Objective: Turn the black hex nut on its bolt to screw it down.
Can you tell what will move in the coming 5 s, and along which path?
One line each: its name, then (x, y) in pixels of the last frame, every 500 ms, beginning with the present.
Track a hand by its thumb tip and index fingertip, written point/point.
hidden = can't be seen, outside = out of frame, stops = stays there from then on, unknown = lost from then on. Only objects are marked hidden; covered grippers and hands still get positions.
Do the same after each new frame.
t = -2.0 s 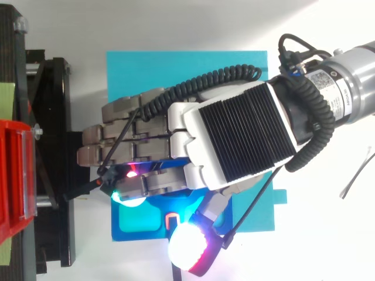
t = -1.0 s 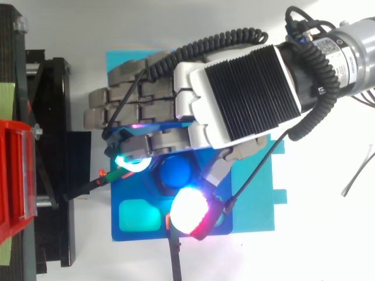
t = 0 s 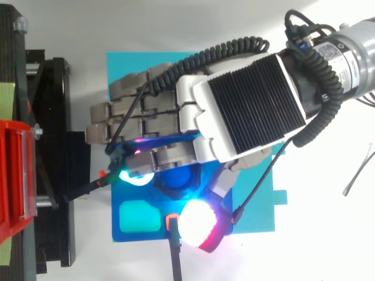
five-fingered robot hand: (195, 224)/(135, 172) (191, 233)/(129, 179) (190, 243)/(128, 188) (193, 225)/(132, 172) (199, 213)/(138, 161) (204, 198)/(144, 147) (208, 184)/(148, 133) (207, 188)/(143, 134) (192, 227)/(128, 170) (180, 259)/(120, 203) (178, 265)/(119, 211)

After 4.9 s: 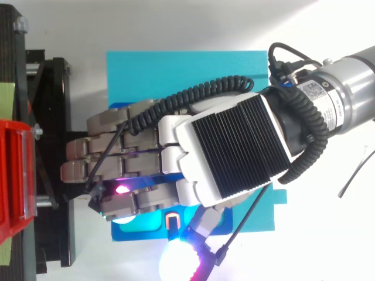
five-fingered robot hand: (178, 265)/(119, 210) (179, 262)/(121, 208) (185, 250)/(126, 197) (191, 235)/(132, 182) (201, 210)/(139, 158) (210, 185)/(145, 134) (206, 190)/(139, 138) (188, 236)/(123, 183) (183, 258)/(122, 206) (185, 253)/(127, 201) (188, 246)/(130, 194)

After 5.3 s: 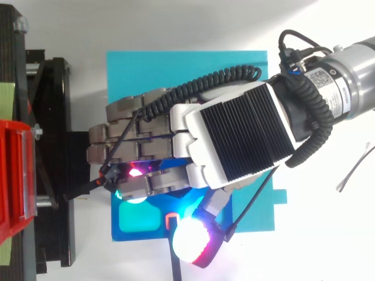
five-fingered robot hand: (189, 241)/(132, 190) (192, 232)/(135, 183) (193, 219)/(134, 169) (201, 205)/(138, 158) (206, 187)/(145, 139) (205, 203)/(135, 152) (193, 236)/(125, 184) (191, 238)/(128, 186) (192, 239)/(128, 188) (190, 240)/(128, 195) (189, 254)/(127, 212)

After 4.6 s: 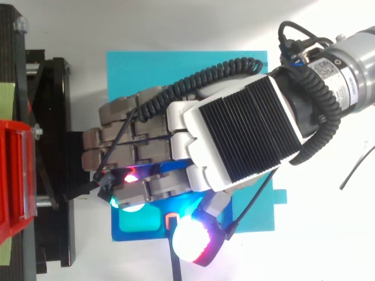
five-fingered robot hand: (189, 240)/(128, 198) (189, 257)/(127, 216) (190, 252)/(129, 211) (191, 248)/(131, 204) (197, 229)/(135, 187) (203, 210)/(139, 170) (209, 192)/(144, 153) (216, 179)/(155, 135) (213, 189)/(146, 142) (196, 236)/(126, 190) (184, 256)/(117, 212)

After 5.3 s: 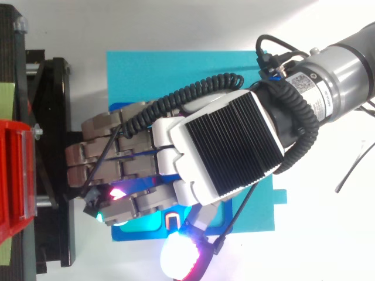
five-fingered robot hand: (178, 257)/(115, 214) (179, 258)/(118, 214) (185, 249)/(124, 205) (195, 226)/(132, 184) (204, 202)/(141, 161) (212, 178)/(147, 137) (209, 183)/(141, 141) (191, 226)/(123, 182) (181, 257)/(114, 213) (183, 266)/(120, 224) (186, 253)/(125, 211)

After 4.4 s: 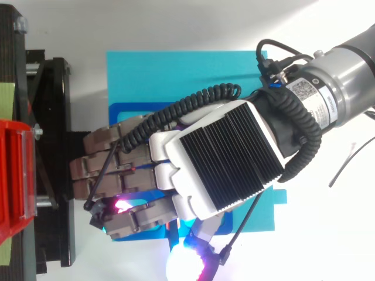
five-fingered robot hand: (183, 268)/(120, 226) (185, 255)/(124, 214) (188, 242)/(128, 202) (193, 233)/(132, 191) (198, 221)/(132, 185) (199, 212)/(132, 182) (205, 216)/(134, 184) (214, 224)/(136, 188) (212, 218)/(136, 186) (208, 209)/(136, 183) (204, 199)/(136, 180)

